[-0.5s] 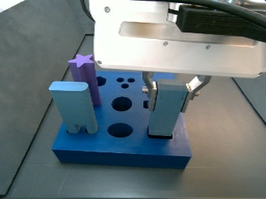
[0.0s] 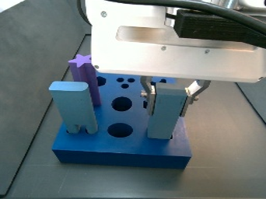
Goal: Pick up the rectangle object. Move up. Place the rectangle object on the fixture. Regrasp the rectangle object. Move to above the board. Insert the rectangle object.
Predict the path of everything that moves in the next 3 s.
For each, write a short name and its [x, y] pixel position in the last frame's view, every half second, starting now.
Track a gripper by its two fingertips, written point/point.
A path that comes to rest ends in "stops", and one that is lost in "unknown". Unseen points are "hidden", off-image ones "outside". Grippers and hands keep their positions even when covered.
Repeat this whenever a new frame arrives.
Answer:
gray-blue rectangular block: [165, 111] [167, 110] [167, 112] [163, 120] [160, 128] [156, 128] [156, 128]
gripper: [178, 113]/[155, 112] [180, 111]/[157, 110] [178, 117]/[155, 115] [171, 131]/[150, 129] [170, 131]/[149, 130] [167, 131]/[146, 130] [167, 131]/[146, 130]

